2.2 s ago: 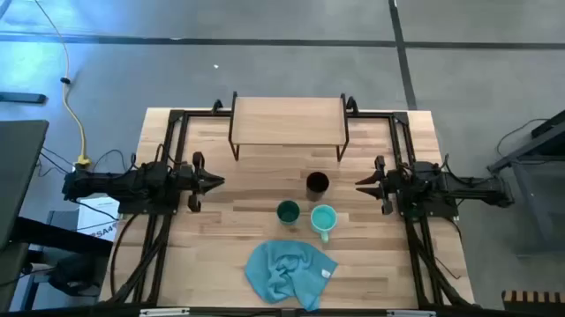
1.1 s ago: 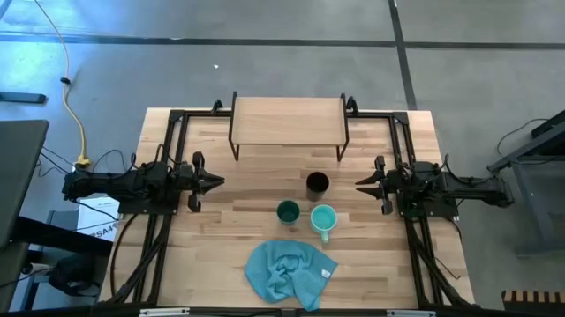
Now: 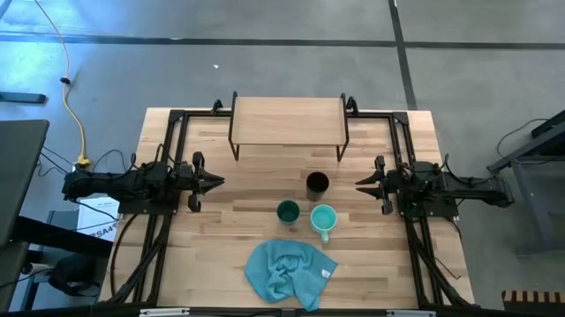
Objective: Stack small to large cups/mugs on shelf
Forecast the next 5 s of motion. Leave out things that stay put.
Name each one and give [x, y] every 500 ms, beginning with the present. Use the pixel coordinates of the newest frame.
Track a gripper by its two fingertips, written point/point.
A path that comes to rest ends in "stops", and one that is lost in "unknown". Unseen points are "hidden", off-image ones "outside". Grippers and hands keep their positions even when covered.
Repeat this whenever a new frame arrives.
robot's left gripper: [225, 180]/[224, 182] [225, 180]/[224, 182] [225, 180]/[224, 182] [225, 180]/[224, 182] [225, 180]/[224, 182] [225, 180]/[224, 182] [219, 178]/[219, 179] [200, 163]/[199, 165] [202, 165]/[201, 166] [204, 165]/[203, 165] [207, 168]/[206, 169]
robot's right gripper: [355, 189]/[355, 185] [355, 189]/[355, 185] [355, 189]/[355, 185] [355, 189]/[355, 185] [355, 189]/[355, 185] [355, 189]/[355, 185] [355, 188]/[355, 183] [367, 172]/[365, 169] [390, 158]/[387, 156] [386, 156]/[383, 154] [360, 156]/[360, 152]

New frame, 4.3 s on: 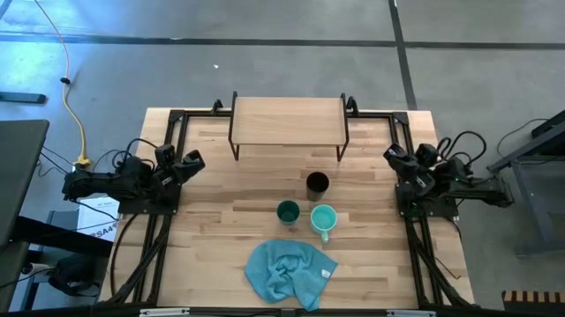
robot's left gripper: [204, 165]/[203, 165] [206, 166]/[205, 167] [205, 167]/[203, 168] [219, 176]/[218, 177] [217, 177]/[216, 178] [219, 180]/[218, 181] [220, 181]/[219, 182] stops
robot's right gripper: [388, 158]/[385, 155] [369, 160]/[367, 157] [360, 157]/[361, 154] [366, 163]/[368, 160] [358, 169]/[360, 167] [329, 176]/[331, 174] [328, 178]/[331, 177] [327, 176]/[332, 175] [324, 181]/[331, 180] stops

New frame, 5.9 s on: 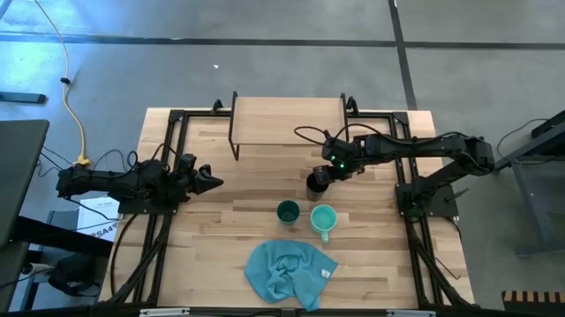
tall black cup: [317, 186] [317, 186] [317, 186] [315, 187] [308, 191] [308, 191] [308, 191] [308, 192] [309, 191] [314, 169] [319, 148]
robot's right gripper: [322, 180]/[328, 178] [324, 180]/[330, 178] [323, 179]/[330, 178] [320, 185]/[326, 183] [312, 191]/[319, 189] [313, 186]/[319, 185] [314, 186]/[320, 184] [317, 187]/[323, 185] [320, 186]/[320, 186] [324, 174]/[324, 174] [334, 141]/[334, 141]

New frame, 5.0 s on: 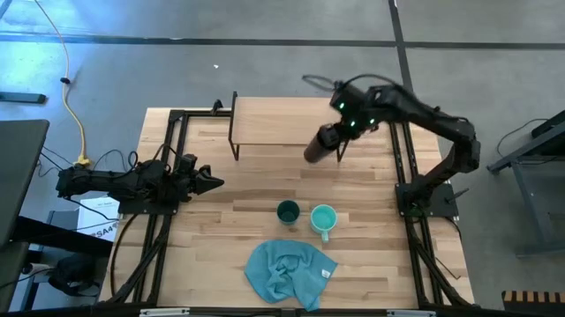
tall black cup: [320, 146] [327, 115] [329, 108] [330, 106] [329, 104] [324, 104] [324, 104] [326, 103] [326, 103] [327, 102] [329, 109]
robot's right gripper: [335, 138]/[335, 138] [347, 105]/[347, 105] [342, 100]/[342, 100] [349, 97]/[349, 97] [342, 97]/[342, 97] [336, 97]/[336, 97] [337, 97]/[337, 97] [339, 95]/[339, 95] [339, 95]/[339, 95] [341, 93]/[341, 93] [342, 99]/[342, 99]

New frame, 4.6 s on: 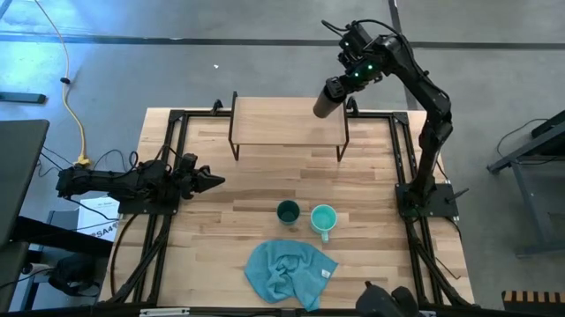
robot's right gripper: [340, 94]/[340, 94] [341, 103]/[341, 103] [341, 102]/[341, 102] [340, 103]/[340, 103] [339, 104]/[340, 103] [338, 104]/[341, 104] [335, 103]/[338, 102] [333, 101]/[336, 101] [334, 94]/[337, 94] [339, 97]/[341, 96] [347, 112]/[349, 110]

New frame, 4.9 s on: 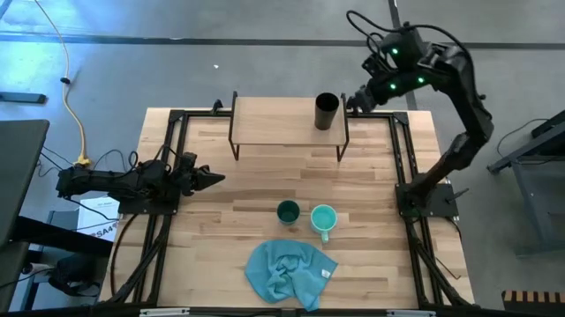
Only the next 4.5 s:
robot's left gripper: [225, 178]/[224, 178] [223, 187]/[222, 188] [223, 188]/[222, 188] [224, 192]/[223, 193] [224, 192]/[223, 193] [224, 190]/[223, 191] [224, 189]/[224, 190] [230, 192]/[229, 192] [241, 195]/[241, 196] [258, 196]/[258, 197]
robot's right gripper: [347, 106]/[349, 105] [340, 145]/[340, 143] [316, 171]/[316, 168] [312, 175]/[312, 172] [331, 181]/[332, 178] [341, 199]/[342, 197] [346, 206]/[347, 204] [346, 204]/[347, 202] stops

